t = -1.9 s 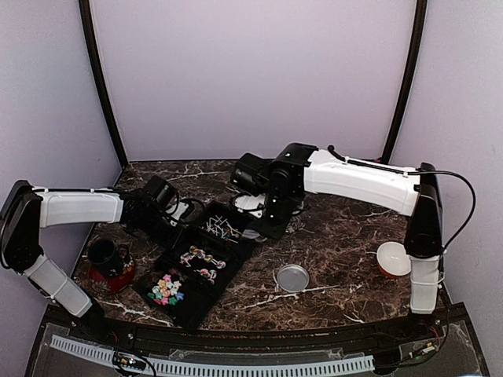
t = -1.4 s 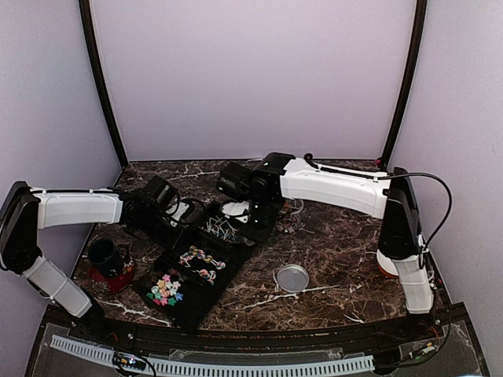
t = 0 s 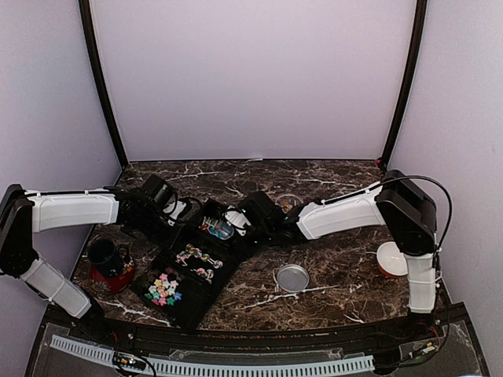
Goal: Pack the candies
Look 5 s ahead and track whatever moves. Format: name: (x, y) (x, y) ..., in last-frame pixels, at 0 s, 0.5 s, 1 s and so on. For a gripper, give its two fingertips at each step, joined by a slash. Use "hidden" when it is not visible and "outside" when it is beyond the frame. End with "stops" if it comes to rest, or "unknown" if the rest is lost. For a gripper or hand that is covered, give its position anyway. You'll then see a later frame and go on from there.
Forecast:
metal scoop: (226, 232) (229, 230) (231, 223) (246, 207) (264, 191) (287, 187) (303, 193) (306, 198) stops
scoopful of small lollipops: (215, 228) (218, 227) (230, 225) (246, 209) (264, 193) (286, 189) (299, 194) (299, 201) stops
robot's right gripper: (234, 241)/(236, 240) (236, 240)/(238, 239) (245, 235)/(246, 233) (260, 219)/(261, 218) (278, 204)/(279, 202) (300, 200)/(302, 199) (314, 207)/(316, 205) (319, 211)/(321, 210) stops

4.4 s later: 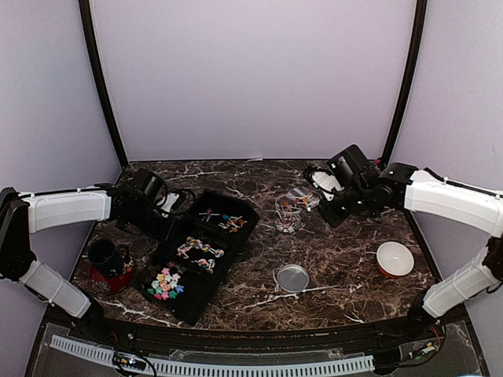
black three-compartment candy tray: (197, 254) (197, 254) (197, 254) (197, 254) (197, 254) (197, 253) (195, 251) (194, 245) (196, 216) (184, 200) (172, 200)
metal scoop: (307, 200) (305, 201) (307, 208) (308, 207) (308, 203) (307, 200) (307, 200) (306, 191) (316, 183) (316, 183) (313, 190)
scoopful of small lollipops: (299, 201) (298, 202) (297, 207) (292, 209) (290, 213) (289, 216) stops
robot's left gripper: (180, 237)/(182, 238) (180, 237)/(182, 238) (180, 237)/(182, 238) (180, 237)/(182, 238) (180, 237)/(182, 238) (179, 237)/(181, 238) (178, 236)/(180, 237) (174, 232)/(176, 232) (185, 200)/(187, 200) (167, 188)/(169, 189) (155, 190)/(157, 190)
robot's right gripper: (320, 210)/(322, 209) (319, 211)/(321, 209) (321, 216)/(323, 214) (325, 215)/(326, 213) (324, 212)/(326, 210) (324, 204)/(326, 203) (321, 208)/(323, 206) (321, 203)/(323, 201) (330, 198)/(332, 196) (328, 199)/(330, 198) (326, 205)/(328, 203)

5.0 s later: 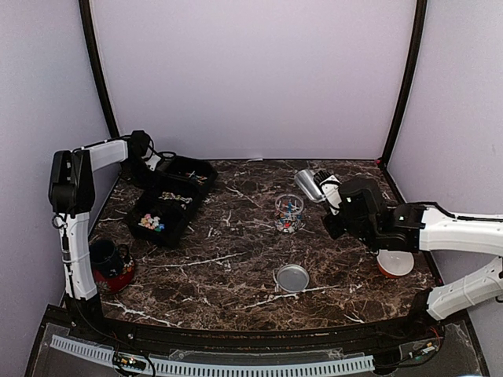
metal scoop: (313, 190) (327, 190) (331, 196) (330, 202) (329, 207) (325, 207) (331, 206) stops
robot's left gripper: (154, 191)/(157, 192) (139, 188)/(151, 190) (154, 166)/(175, 169) (167, 192)/(193, 199) (165, 200)/(191, 209) (164, 200)/(190, 209) (163, 200)/(189, 209) (162, 198)/(188, 207) stops
robot's right gripper: (326, 205)/(328, 203) (336, 203)/(338, 202) (339, 206)/(341, 206) (336, 211)/(338, 210) (334, 217)/(338, 216) (332, 217)/(341, 214) (320, 206)/(336, 199) (296, 261)/(309, 235) (300, 291)/(303, 268) (315, 292)/(315, 276) (319, 291)/(318, 279)

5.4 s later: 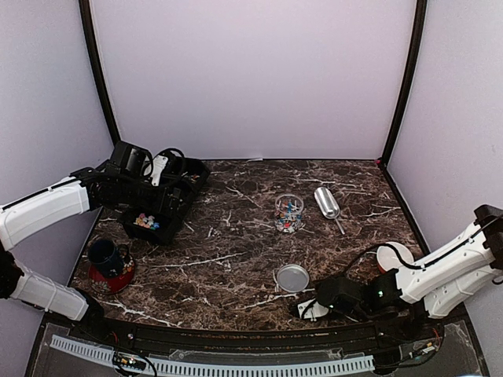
round silver jar lid: (292, 278) (294, 278) (311, 274) (323, 271) hidden (323, 271) (323, 271) (323, 271) (323, 271) (323, 271) (321, 265)
robot's right gripper: (316, 292)/(314, 282) (306, 287)/(305, 280) (305, 285)/(305, 285) (303, 284)/(303, 284) (292, 269)/(294, 261) (277, 264)/(290, 252) (296, 271)/(310, 263) (301, 270)/(313, 264) (307, 273)/(317, 269) (305, 271)/(312, 268) (308, 269)/(308, 269)

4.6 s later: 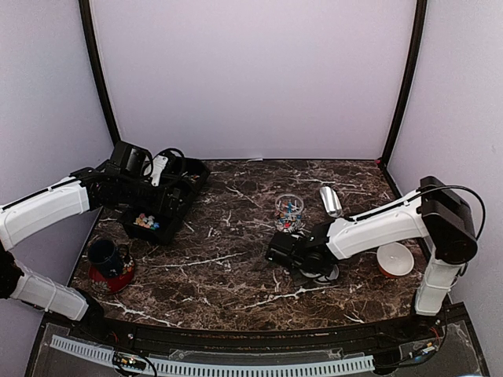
round silver jar lid: (323, 271) (320, 263) (297, 243) (263, 230) (253, 234) (250, 234) (252, 233) stops
robot's left gripper: (162, 194)/(187, 204) (162, 194)/(187, 204) (170, 195)/(193, 206) (191, 202)/(209, 204) (212, 211)/(229, 214) (236, 228)/(251, 229) (247, 233)/(254, 234) (253, 233)/(256, 235) stops
robot's right gripper: (306, 269)/(310, 268) (307, 269)/(307, 269) (280, 241)/(280, 241) (254, 246)/(254, 246) (250, 254)/(250, 254) (246, 255)/(246, 255) (247, 257)/(247, 257) (245, 255)/(245, 255) (248, 253)/(248, 253) (251, 252)/(252, 251) (258, 253)/(262, 233)

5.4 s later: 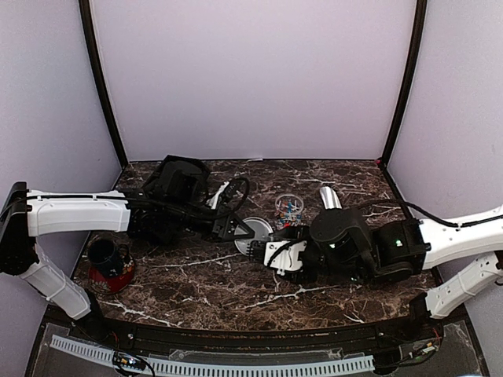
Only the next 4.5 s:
round silver jar lid: (254, 236) (253, 234) (253, 233) (252, 234) (251, 236) (251, 237) (251, 236) (248, 241) (245, 240) (244, 239)
robot's left gripper: (250, 236)/(252, 235) (250, 234)/(252, 233) (250, 234)/(252, 232) (249, 235)/(251, 234) (249, 235)/(251, 234) (248, 238)/(250, 237) (248, 238)/(250, 237) (245, 242)/(247, 241) (241, 242)/(242, 240) (241, 240)/(243, 238)
robot's right gripper: (267, 260)/(271, 236) (256, 261)/(257, 249) (253, 257)/(253, 250) (252, 254)/(253, 251) (251, 254)/(251, 253) (251, 256)/(251, 256) (251, 257)/(251, 257) (257, 263)/(258, 241) (256, 272)/(255, 251) (242, 262)/(243, 253)

